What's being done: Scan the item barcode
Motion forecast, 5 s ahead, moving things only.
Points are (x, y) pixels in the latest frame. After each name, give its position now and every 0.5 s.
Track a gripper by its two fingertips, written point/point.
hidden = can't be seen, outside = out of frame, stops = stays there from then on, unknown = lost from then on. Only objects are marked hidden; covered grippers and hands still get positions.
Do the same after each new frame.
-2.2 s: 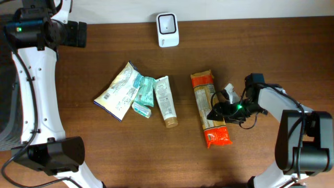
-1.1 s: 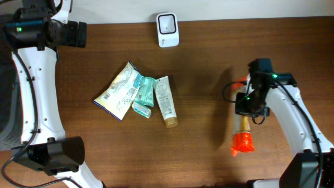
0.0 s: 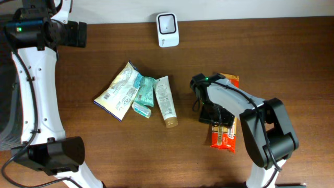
orange spaghetti packet: (226, 112) (216, 96) (199, 72) (188, 53) (183, 38) (202, 43) (248, 65) (260, 93) (262, 97) stops
white tube with gold cap: (165, 101) (165, 101) (165, 101) (165, 101) (165, 101) (165, 101) (165, 101) (165, 101) (165, 101) (169, 100) (178, 95)
small teal tissue pack: (141, 110) (141, 110) (141, 110) (141, 110) (141, 110) (141, 110) (141, 110) (141, 110) (141, 110) (146, 112) (162, 122)
robot's right gripper: (210, 124)/(229, 128) (226, 125)/(227, 125) (192, 100)/(192, 100) (187, 41)/(187, 41) (189, 38)/(189, 38) (192, 54)/(192, 54) (260, 95)/(260, 95) (235, 79)/(248, 83) (149, 99)/(159, 98) (145, 107)/(153, 107) (193, 102)/(201, 103)

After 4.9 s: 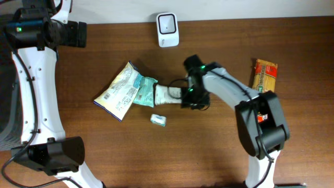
white tube with gold cap: (177, 95) (181, 96) (185, 97) (189, 97) (193, 97) (193, 97) (190, 97) (189, 84) (201, 51) (190, 29) (181, 24)
small teal tissue pack: (158, 120) (172, 127) stops
robot's right gripper: (181, 108)/(189, 109) (189, 75)/(197, 76) (164, 88)/(173, 88) (171, 93)/(181, 94) (195, 82)/(208, 84) (193, 89)/(205, 90) (195, 90)/(206, 92) (184, 98)/(184, 98) (189, 76)/(189, 76) (194, 23)/(195, 23) (181, 24)/(181, 24)

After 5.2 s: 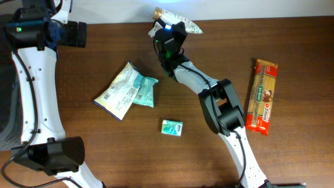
white tube with gold cap: (177, 22) (221, 61) (236, 81) (244, 97) stops
small teal tissue pack: (172, 127) (172, 127) (172, 127) (172, 127) (172, 127) (172, 127) (172, 127) (177, 111) (184, 98) (191, 95) (195, 91)
robot's right gripper: (181, 24)/(182, 24) (215, 56)/(215, 56) (242, 98)/(256, 101) (195, 92)/(211, 92) (185, 98)/(202, 97) (175, 104)/(191, 103) (155, 121)/(166, 117) (169, 133)/(181, 130) (177, 84)/(181, 84) (175, 98)/(181, 98) (200, 91)/(207, 92)

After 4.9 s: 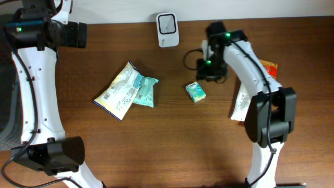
small teal tissue pack: (196, 92) (195, 90) (193, 87) (180, 85) (193, 87) (193, 88) (189, 87) (182, 77) hidden hidden (179, 47)
robot's right gripper: (196, 80)/(204, 80) (199, 92)/(205, 93) (201, 88)/(204, 88) (186, 80)/(186, 80) (199, 85)/(199, 85) (198, 90)/(204, 90) (191, 89)/(191, 89) (187, 79)/(187, 79) (182, 6)/(182, 6) (175, 20)/(175, 20) (186, 46)/(186, 46)

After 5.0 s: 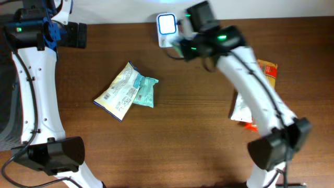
small teal tissue pack: (179, 47) (221, 98) hidden hidden (221, 98) stops
teal wipes pouch: (145, 91) (145, 91) (145, 91) (155, 91) (178, 92) (179, 90) (180, 88) (180, 89) (178, 78) (176, 45) (173, 13)
robot's right gripper: (186, 46)/(186, 46) (224, 100)/(234, 103) (185, 76)/(207, 80) (146, 81)/(157, 82) (186, 85)/(187, 85) (185, 79)/(195, 74) (181, 90)/(181, 90) (185, 84)/(194, 86) (184, 88)/(184, 88) (195, 59)/(196, 59) (174, 9)/(174, 9)

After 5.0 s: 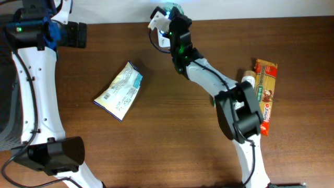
teal wipes pouch: (173, 13) (171, 15) (182, 39) (199, 59) (216, 76) (234, 92) (234, 92) (234, 92) (234, 92) (234, 92) hidden
pale yellow snack bag: (120, 91) (120, 91) (120, 91) (120, 92) (120, 92) (121, 92) (133, 101) (145, 110) (166, 84) (185, 23) (183, 2)
robot's right gripper: (174, 9)/(174, 9) (172, 13)/(172, 13) (174, 32)/(174, 32) (238, 82)/(251, 86) (182, 65)/(202, 66) (138, 83)/(138, 82) (172, 84)/(188, 76) (156, 105)/(164, 97) (177, 66)/(177, 66) (180, 7)/(180, 7) outside

